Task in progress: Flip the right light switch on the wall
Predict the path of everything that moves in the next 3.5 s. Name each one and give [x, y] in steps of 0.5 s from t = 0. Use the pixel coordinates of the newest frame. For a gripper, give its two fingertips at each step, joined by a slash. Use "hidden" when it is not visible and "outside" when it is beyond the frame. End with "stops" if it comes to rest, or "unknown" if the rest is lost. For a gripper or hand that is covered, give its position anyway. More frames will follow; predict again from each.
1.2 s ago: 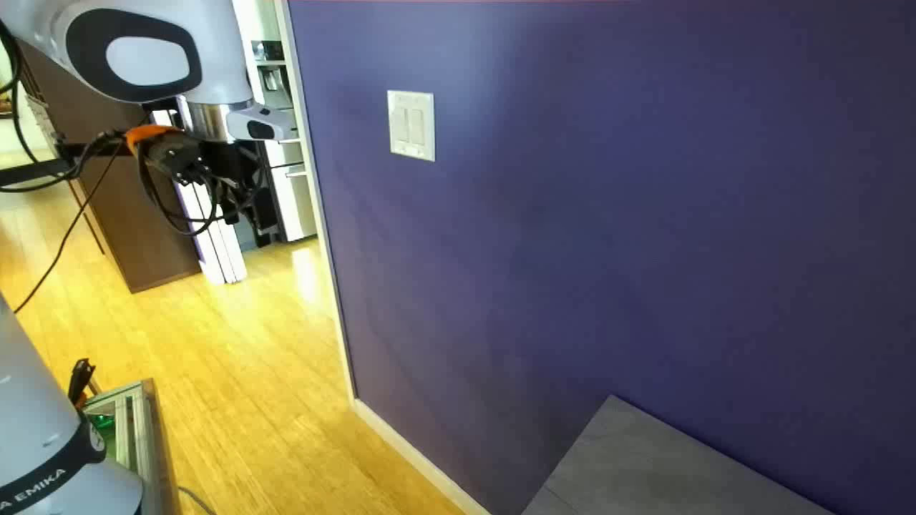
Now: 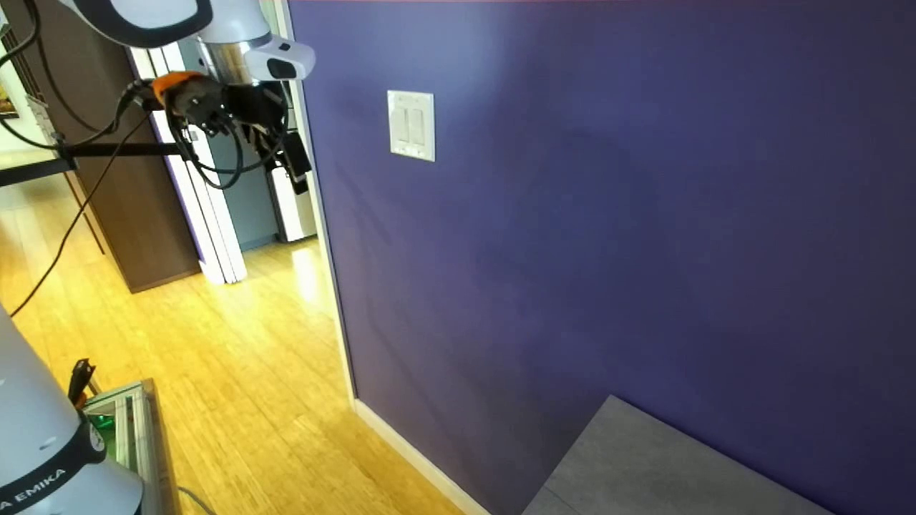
gripper: [302, 192]/[274, 172] [342, 152]/[324, 133] [374, 125]/[369, 119] [393, 116]/[393, 116] [407, 119]/[407, 119] [413, 121]/[413, 121] [383, 165]/[378, 161] [325, 130]/[306, 123]

